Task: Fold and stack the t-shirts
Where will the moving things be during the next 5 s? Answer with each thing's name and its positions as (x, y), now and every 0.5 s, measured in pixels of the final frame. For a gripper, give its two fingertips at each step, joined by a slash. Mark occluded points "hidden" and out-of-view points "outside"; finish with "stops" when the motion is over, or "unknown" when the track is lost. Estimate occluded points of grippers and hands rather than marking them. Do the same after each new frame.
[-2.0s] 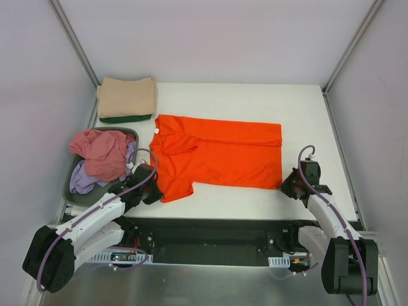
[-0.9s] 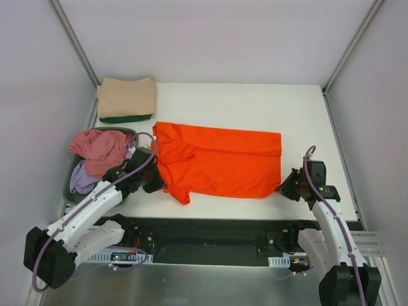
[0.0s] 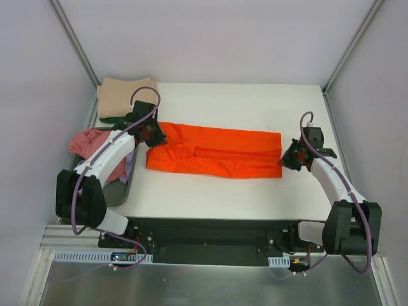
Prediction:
orange t-shirt: (213, 150) (214, 150) (214, 150) (216, 149) (224, 147) (229, 150) (231, 150) (229, 148) (224, 153) stops
robot's left gripper: (166, 141)/(166, 141) (167, 135)/(167, 135) (158, 137)/(176, 128) (172, 146)/(190, 138) (183, 142)/(199, 132) (210, 118)/(222, 105) (222, 109)/(229, 97) (223, 108)/(230, 96) (223, 112)/(233, 102) (209, 117)/(224, 115) (187, 199)/(202, 198)
robot's right gripper: (280, 162)/(280, 162) (280, 159)/(280, 159) (279, 149)/(292, 157) (254, 156)/(272, 163) (249, 158)/(266, 165) (212, 201)/(229, 200) (211, 180)/(227, 178) (227, 182)/(244, 184) (218, 189)/(236, 188) (242, 181)/(261, 181) (243, 200)/(262, 201)

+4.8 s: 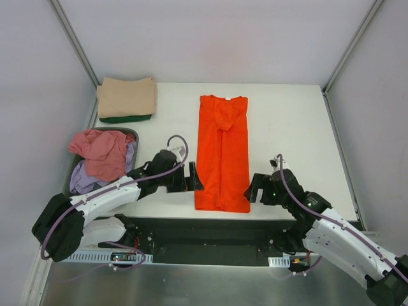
orange t-shirt: (222, 154) (222, 154) (222, 155) (222, 155) (221, 158) (219, 165) (218, 159) (218, 148) (218, 144) stops
robot's left gripper: (187, 189)/(203, 187) (195, 204)/(202, 203) (199, 207)/(199, 207) (198, 208)/(198, 208) (197, 210)/(198, 210) (196, 222)/(196, 222) (202, 201)/(202, 201) (202, 161)/(202, 161) (200, 146)/(200, 146) stops
robot's right gripper: (245, 194)/(264, 195) (241, 203)/(259, 206) (239, 204)/(256, 207) (240, 206)/(250, 208) (245, 212)/(247, 213) (239, 226)/(239, 226) (237, 200)/(237, 200) (241, 163)/(241, 163) (242, 152)/(242, 152) (241, 147)/(241, 147) (240, 145)/(241, 146)

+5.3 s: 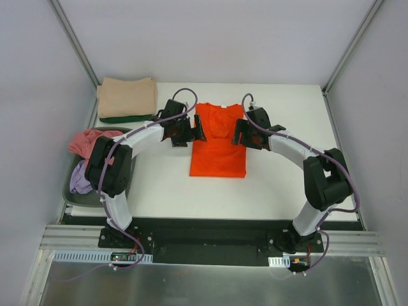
orange t-shirt: (219, 141) (219, 141) (219, 141) (219, 142) (219, 142) (220, 143) (219, 162) (217, 184) (216, 187) (219, 184) (224, 178)
robot's left gripper: (189, 145)/(207, 140) (179, 165)/(198, 160) (185, 172)/(199, 166) (192, 176)/(195, 175) (195, 176)/(196, 176) (195, 176)/(195, 176) (185, 185)/(185, 185) (174, 191)/(175, 191) (172, 184)/(172, 184) (182, 168)/(182, 168) (197, 151)/(197, 151)
robot's right gripper: (233, 142)/(248, 145) (222, 164)/(240, 165) (224, 172)/(242, 173) (233, 167)/(251, 169) (237, 178)/(253, 181) (242, 178)/(243, 178) (234, 200)/(234, 200) (227, 221)/(227, 221) (231, 211)/(231, 211) (241, 197)/(241, 197) (255, 185)/(255, 185)

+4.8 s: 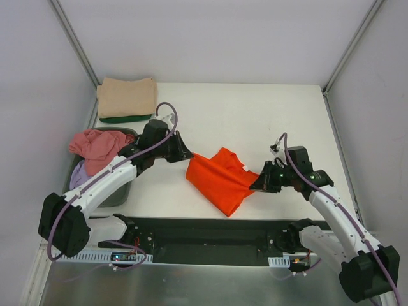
orange t-shirt: (222, 180) (229, 175) (231, 171) (231, 171) (230, 175) (224, 194) stops
robot's left gripper: (192, 155)/(193, 155) (208, 144)/(209, 144) (207, 145)/(222, 141) (212, 143)/(231, 142) (208, 170)/(226, 168) (198, 201)/(217, 201) (183, 185)/(200, 182) (193, 182)/(196, 182) (195, 182)/(195, 182) (196, 182)/(196, 182) (199, 175)/(199, 175)
robot's right gripper: (251, 188)/(251, 188) (263, 179)/(263, 179) (267, 174)/(276, 179) (245, 161)/(258, 167) (237, 167)/(251, 175) (241, 174)/(256, 176) (234, 171)/(246, 174) (231, 170)/(238, 172) (234, 168)/(242, 169) (234, 170)/(235, 170) (243, 166)/(243, 166)

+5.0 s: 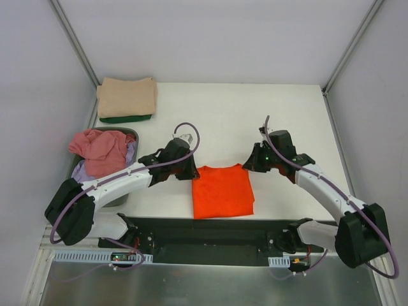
orange t-shirt: (222, 192) (221, 189) (223, 186) (223, 185) (227, 185) (213, 173) (184, 135) (165, 109) (147, 84) (141, 86) (136, 91)
robot's left gripper: (199, 175)/(199, 175) (199, 170)/(200, 170) (187, 166)/(207, 165) (183, 183)/(203, 182) (202, 184)/(209, 184) (193, 170)/(193, 170) (166, 130)/(167, 130) (151, 90)/(151, 90) (138, 71)/(139, 72) (124, 73)/(124, 73) (120, 82)/(120, 82)
robot's right gripper: (243, 167)/(243, 167) (247, 170)/(247, 170) (243, 160)/(254, 162) (247, 169)/(265, 172) (251, 172)/(268, 176) (251, 176)/(268, 178) (254, 177)/(273, 178) (257, 177)/(276, 179) (261, 177)/(280, 179) (262, 177)/(282, 180) (263, 178)/(283, 182)

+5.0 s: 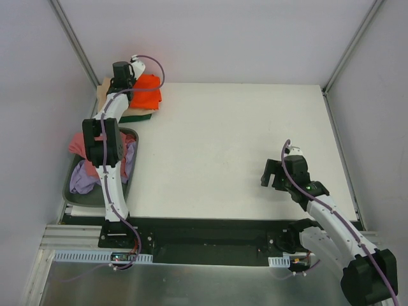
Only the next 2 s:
robot's left gripper: (119, 83)/(120, 83) (108, 75)/(126, 84) (115, 65)/(140, 66) (147, 164)/(167, 161) (140, 174)/(160, 168)

